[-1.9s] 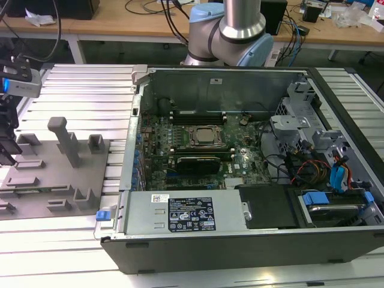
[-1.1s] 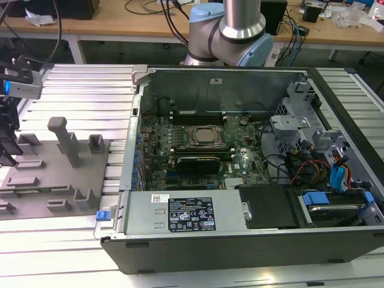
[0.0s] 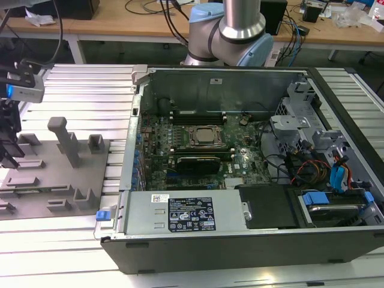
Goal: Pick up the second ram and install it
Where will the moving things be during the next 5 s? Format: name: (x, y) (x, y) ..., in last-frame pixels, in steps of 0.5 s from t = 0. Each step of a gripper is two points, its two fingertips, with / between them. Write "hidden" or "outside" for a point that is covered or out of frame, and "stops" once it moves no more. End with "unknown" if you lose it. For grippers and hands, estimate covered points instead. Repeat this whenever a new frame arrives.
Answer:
gripper: (19, 158)/(14, 167) (20, 159)/(15, 168) (21, 159)/(16, 169) (22, 160)/(16, 169) (22, 161)/(17, 170) (22, 161)/(17, 171) (23, 162)/(18, 171) (24, 163)/(19, 172) stops

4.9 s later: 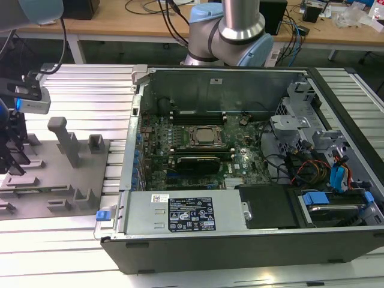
gripper: (25, 165)/(20, 174) (26, 165)/(21, 174) (26, 166)/(21, 175) (27, 167)/(22, 176) (27, 167)/(22, 176) (28, 168)/(23, 177) (29, 169)/(24, 178) (31, 173)/(26, 182) (34, 178)/(30, 187) (37, 183)/(33, 191) (37, 186)/(33, 194)

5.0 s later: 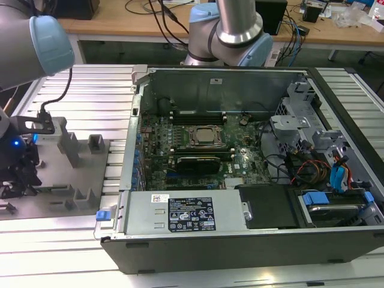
green RAM stick: (35, 190) (35, 190) (35, 190) (35, 190) (35, 190) (35, 190) (35, 190) (33, 187) (31, 184) (28, 181) (27, 178)
gripper: (37, 186)/(33, 194) (37, 187)/(34, 195) (37, 187)/(33, 196) (37, 187)/(33, 196) (36, 191)/(35, 192) (36, 191)/(35, 192) (36, 191)/(35, 192) (33, 188)/(33, 190) (30, 185)/(29, 186) (27, 181)/(27, 183) (25, 178)/(24, 180)

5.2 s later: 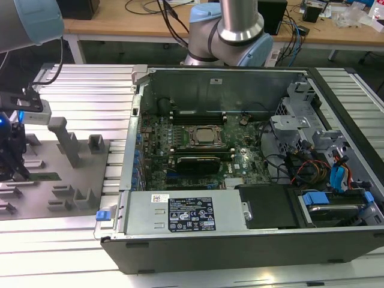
green RAM stick: (26, 177) (25, 176) (24, 175) (24, 174) (23, 173) (22, 172) (21, 171) (20, 170) (18, 166) (16, 163) (13, 160)
gripper: (24, 177)/(24, 179) (23, 176)/(22, 178) (22, 175)/(22, 177) (22, 174)/(21, 176) (21, 173)/(20, 175) (20, 172)/(19, 174) (19, 171)/(18, 173) (18, 170)/(17, 171) (16, 168)/(15, 169) (12, 163)/(11, 164) (10, 160)/(9, 161)

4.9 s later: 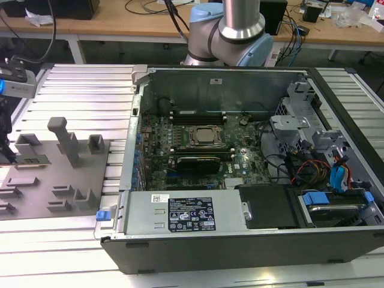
green RAM stick: (14, 160) (12, 158) (11, 156) (9, 154) (8, 152) (7, 151) (6, 149) (5, 147) (4, 145) (3, 143) (2, 141)
gripper: (10, 160)/(9, 162) (8, 158)/(7, 160) (7, 157)/(6, 158) (6, 155)/(5, 156) (4, 153)/(4, 155) (4, 152)/(3, 154) (1, 150)/(1, 151) outside outside outside outside

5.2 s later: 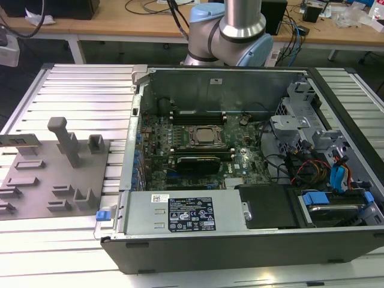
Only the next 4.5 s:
green RAM stick: (2, 140) (0, 137) (0, 132) (0, 130) (0, 127) (0, 121) (0, 111) (0, 101) (0, 91) (0, 91)

